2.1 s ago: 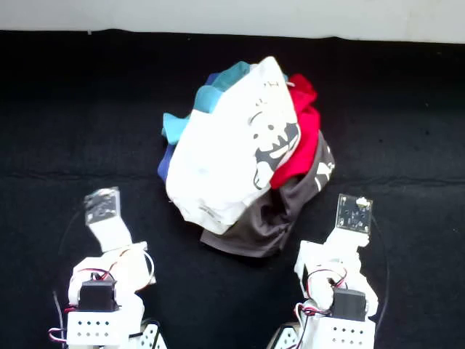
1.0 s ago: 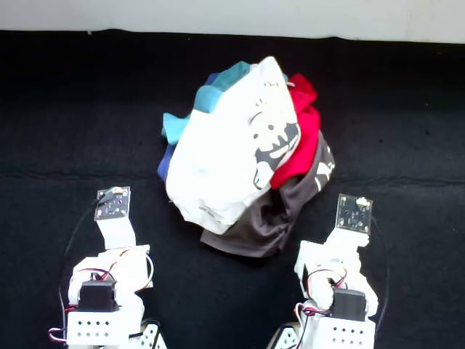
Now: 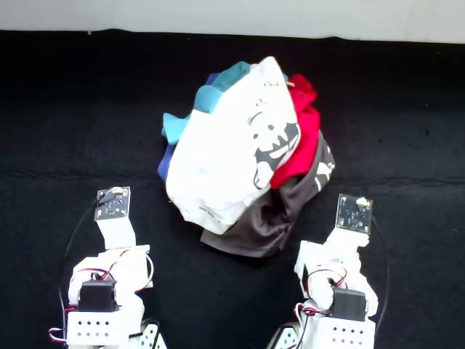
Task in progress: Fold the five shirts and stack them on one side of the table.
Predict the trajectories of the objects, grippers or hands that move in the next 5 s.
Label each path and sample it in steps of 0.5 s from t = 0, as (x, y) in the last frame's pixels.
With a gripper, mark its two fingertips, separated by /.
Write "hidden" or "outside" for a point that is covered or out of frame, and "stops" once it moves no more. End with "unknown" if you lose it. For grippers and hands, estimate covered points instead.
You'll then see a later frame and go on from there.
left gripper: (135, 273)/(126, 274) (122, 255)/(114, 254) (113, 236)/(104, 234) (109, 217)/(98, 215) (105, 197)/(93, 196) (114, 201)/(103, 200) (121, 207)/(110, 205) (133, 207)/(112, 204) (156, 207)/(121, 200) (188, 201)/(159, 187) (220, 188)/(192, 175)

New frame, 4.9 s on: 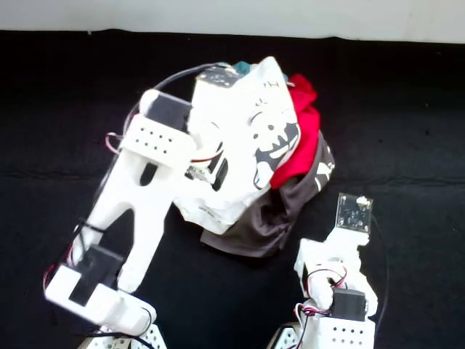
white printed shirt: (231, 148) (231, 148) (232, 148) (234, 148) (194, 148) (82, 160) (28, 168) (29, 172) stops
turquoise shirt: (220, 127) (220, 127) (220, 127) (220, 127) (220, 127) (220, 127) (220, 127) (220, 127) (223, 130) (173, 122) (89, 129)
red shirt: (270, 138) (270, 138) (270, 138) (270, 138) (270, 138) (270, 138) (270, 138) (270, 138) (270, 138) (255, 134) (248, 135)
left gripper: (218, 188)/(189, 176) (230, 185)/(203, 173) (254, 177)/(214, 162) (254, 161)/(230, 153) (179, 153)/(166, 150) outside outside (198, 132)/(157, 131) (232, 172)/(201, 160) (131, 147)/(120, 147) (33, 130)/(26, 134)
right gripper: (318, 271)/(327, 273) (325, 253)/(336, 254) (392, 188)/(421, 188) (414, 178)/(440, 185) (414, 187)/(437, 192) (396, 210)/(416, 215) (382, 222)/(401, 227) (374, 224)/(392, 227) stops

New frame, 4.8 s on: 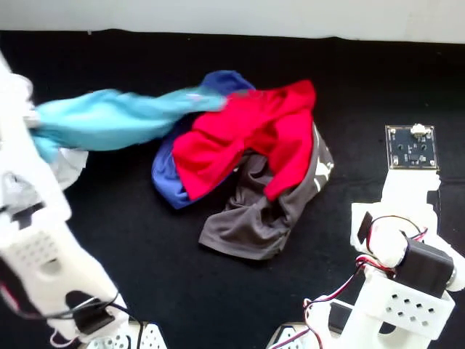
white printed shirt: (29, 173) (25, 174) (24, 174) (20, 172) (12, 154) (13, 152) (16, 154) (16, 154) (16, 154) hidden hidden
turquoise shirt: (105, 121) (65, 141) (51, 156) (59, 158) (24, 174) (19, 178) (25, 180) (25, 180) (25, 180) (24, 180) hidden
red shirt: (248, 135) (248, 135) (248, 135) (248, 135) (248, 135) (248, 135) (248, 135) (250, 135) (236, 136) (116, 138) (72, 159)
dark blue shirt: (199, 142) (199, 142) (199, 142) (199, 142) (199, 142) (199, 142) (199, 142) (200, 142) (191, 140) (74, 138) (33, 141)
left gripper: (33, 130)/(26, 134) outside (105, 144)/(58, 149) (84, 164)/(42, 170) outside outside (171, 140)/(120, 141) (196, 169)/(159, 162) (166, 159)/(153, 157) outside outside
right gripper: (373, 224)/(391, 228) (373, 224)/(391, 228) (373, 224)/(391, 228) (373, 224)/(391, 228) (373, 224)/(391, 228) (373, 224)/(391, 228) (373, 224)/(391, 228) (373, 224)/(391, 228) (367, 230)/(385, 233) (364, 233)/(382, 235) (356, 231)/(374, 232)

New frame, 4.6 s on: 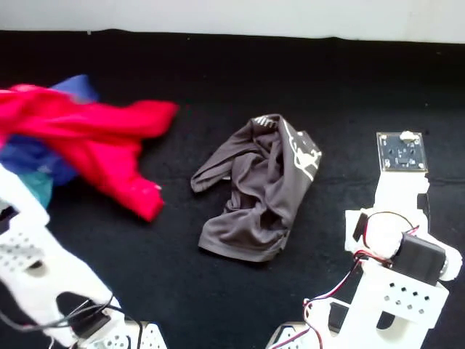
red shirt: (87, 138) (69, 165) (50, 191) (34, 213) stops
dark blue shirt: (45, 138) (30, 142) (15, 146) (4, 149) (4, 149) (4, 149) (4, 149) (4, 149) hidden hidden hidden
gray printed shirt: (259, 187) (259, 187) (259, 187) (259, 187) (259, 187) (259, 188) (257, 187) (238, 182) (202, 178) (196, 177) (191, 174)
left gripper: outside outside outside outside (145, 153)/(124, 156) (212, 220)/(198, 209) (207, 231)/(200, 225) (155, 188)/(148, 186) (100, 157)/(90, 158) (96, 156)/(86, 157) (94, 155)/(84, 156)
right gripper: (364, 233)/(382, 236) (354, 231)/(372, 231) (343, 229)/(361, 227) (335, 228)/(353, 223) (367, 223)/(386, 225) (386, 225)/(404, 230) (382, 222)/(400, 227) (343, 225)/(364, 225) (280, 230)/(303, 222) (258, 238)/(272, 231) (260, 223)/(268, 219)

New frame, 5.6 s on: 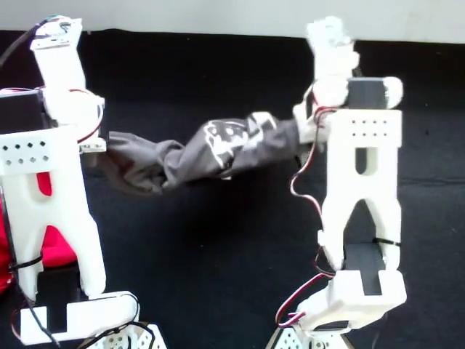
gray printed shirt: (200, 153) (256, 144) (309, 153) (311, 169) (313, 175) (314, 176) (315, 175) (312, 174) (290, 173) (268, 172) (261, 177)
left gripper: (102, 155)/(92, 156) (135, 187)/(100, 189) (164, 187)/(131, 182) (136, 183)/(101, 182) (113, 185)/(79, 188) (94, 181)/(61, 188) (91, 180)/(58, 188) (93, 181)/(60, 189) (101, 185)/(67, 191) (109, 190)/(74, 194) (130, 187)/(97, 188)
right gripper: (307, 140)/(317, 138) (344, 69)/(355, 68) (373, 46)/(384, 48) (378, 97)/(392, 100) (293, 154)/(317, 146) (234, 227)/(257, 213) (238, 236)/(253, 225) (254, 219)/(263, 214) (267, 168)/(276, 163) (279, 118)/(290, 113) (306, 123)/(316, 120)

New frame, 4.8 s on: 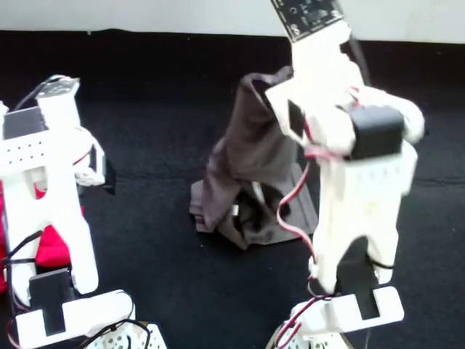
gray printed shirt: (254, 171) (270, 185) (271, 190) (271, 190) (271, 190) (260, 186) (236, 140) (228, 159) (220, 178) (218, 192) (219, 206)
left gripper: (113, 193)/(78, 196) (156, 180)/(125, 177) (223, 174)/(199, 171) (240, 165)/(216, 162) (234, 165)/(222, 163) (206, 153)/(199, 151) (146, 95)/(136, 95) (137, 136)/(126, 137) (129, 177)/(116, 179) (126, 218)/(113, 215) (132, 234)/(113, 229)
right gripper: (287, 87)/(298, 82) (335, 177)/(344, 177) (346, 196)/(354, 198) (348, 200)/(356, 202) (348, 200)/(356, 202) (335, 189)/(344, 190) (341, 104)/(352, 104) (327, 136)/(337, 135) (313, 168)/(323, 165) (304, 220)/(316, 214) (307, 247)/(327, 236)

